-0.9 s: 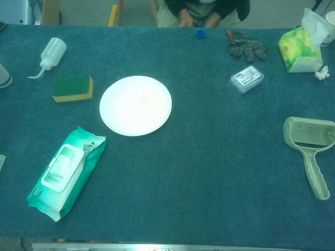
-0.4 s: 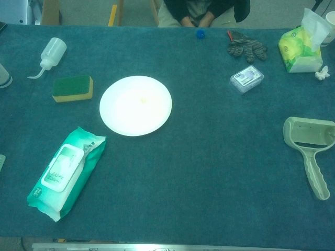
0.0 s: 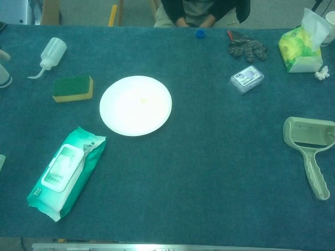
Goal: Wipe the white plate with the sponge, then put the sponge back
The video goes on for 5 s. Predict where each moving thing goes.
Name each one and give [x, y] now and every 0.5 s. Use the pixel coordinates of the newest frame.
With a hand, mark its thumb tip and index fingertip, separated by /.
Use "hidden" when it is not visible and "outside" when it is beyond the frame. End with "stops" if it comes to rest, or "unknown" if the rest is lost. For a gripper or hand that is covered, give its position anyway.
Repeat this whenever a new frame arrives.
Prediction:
green and yellow sponge: [73, 88] [73, 88] [73, 88] [73, 88] [70, 90] [76, 91] [92, 87] [102, 87] [113, 89] [126, 93] [130, 95]
five-fingered robot hand: [0, 90]/[10, 58] [51, 94]/[60, 65] [62, 96]/[68, 61] [61, 99]/[64, 69] [58, 102]/[60, 76] [59, 100]/[66, 76] [72, 93]/[86, 68] [82, 90]/[99, 67] [93, 91]/[111, 69] [106, 93]/[124, 73] [112, 94]/[130, 75]

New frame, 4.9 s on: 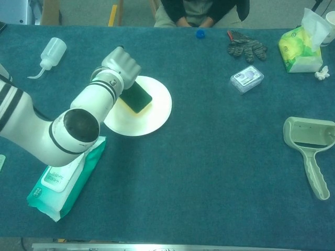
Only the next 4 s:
green and yellow sponge: [132, 96] [122, 89] [128, 91] [130, 92] [118, 86] [103, 80] [79, 84] [75, 95] [75, 95]
five-fingered robot hand: [114, 95]/[132, 76] [103, 88]/[121, 70] [109, 90]/[127, 72] [111, 90]/[129, 72] [99, 86]/[116, 67] [83, 83]/[99, 60] [57, 87]/[74, 59] [56, 86]/[72, 50] [62, 63]/[70, 22]

